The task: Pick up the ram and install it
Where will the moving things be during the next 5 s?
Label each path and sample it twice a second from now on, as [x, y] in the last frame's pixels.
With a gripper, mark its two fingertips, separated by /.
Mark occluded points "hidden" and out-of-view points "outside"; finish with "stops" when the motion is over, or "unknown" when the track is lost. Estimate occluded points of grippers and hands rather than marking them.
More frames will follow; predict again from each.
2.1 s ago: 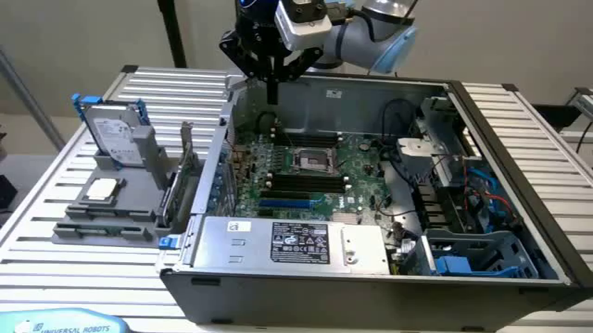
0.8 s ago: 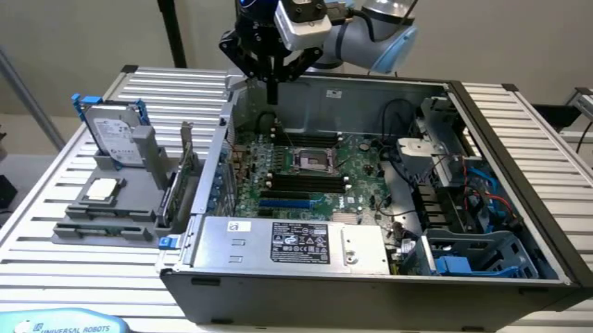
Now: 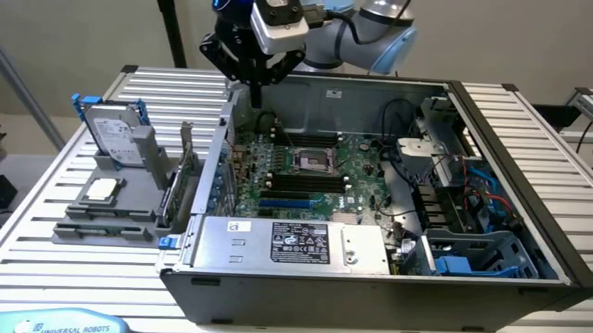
gripper: [259, 103]/[258, 103] [242, 106]/[242, 106] [225, 109]/[225, 109] [208, 111]/[207, 111] [190, 113]/[189, 113] [172, 114]/[172, 114] [154, 116]/[154, 115] [136, 116]/[136, 116] [118, 117]/[118, 117] [100, 118]/[100, 118] [83, 120]/[82, 120]

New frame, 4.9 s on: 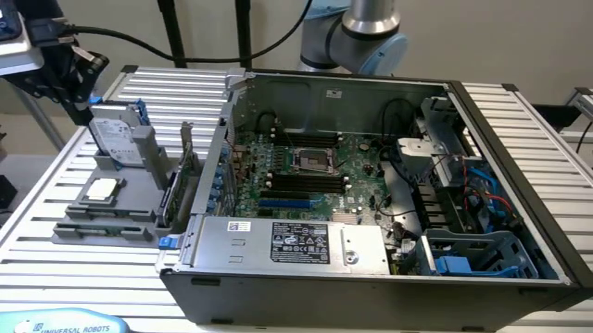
gripper: [86, 119]/[86, 119] [69, 121]/[68, 121] [59, 122]/[59, 122] [59, 122]/[58, 122] [59, 122]/[59, 122] [59, 122]/[58, 122] [58, 123]/[58, 123] stops

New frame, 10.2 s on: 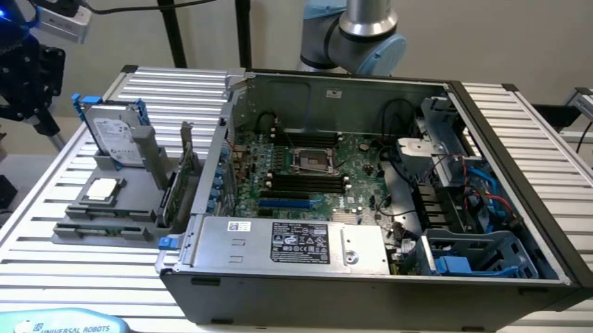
gripper: [51, 130]/[50, 130] [51, 131]/[50, 131] [52, 134]/[52, 134] [57, 139]/[57, 139] [61, 145]/[61, 146] [65, 152]/[62, 156] [74, 154]/[64, 168] [78, 158]/[66, 175] [81, 164]/[69, 182] [83, 171]/[72, 188] [85, 177]/[74, 194]

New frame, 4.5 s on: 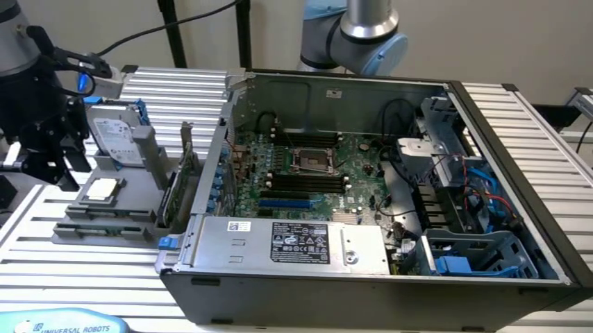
gripper: [83, 171]/[72, 188] [85, 177]/[74, 194] [87, 183]/[76, 201] [89, 187]/[79, 205] [92, 191]/[82, 209] [94, 195]/[84, 213] [96, 199]/[87, 216] [99, 202]/[89, 220] [101, 206]/[92, 224] [103, 210]/[94, 227] [104, 213]/[96, 231]

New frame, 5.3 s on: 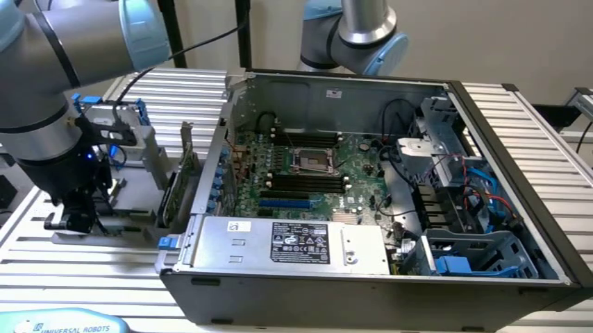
gripper: [106, 216]/[98, 233] [107, 219]/[100, 236] [107, 221]/[100, 238] [107, 221]/[99, 239] [107, 222]/[99, 239] [106, 226]/[101, 236] stops

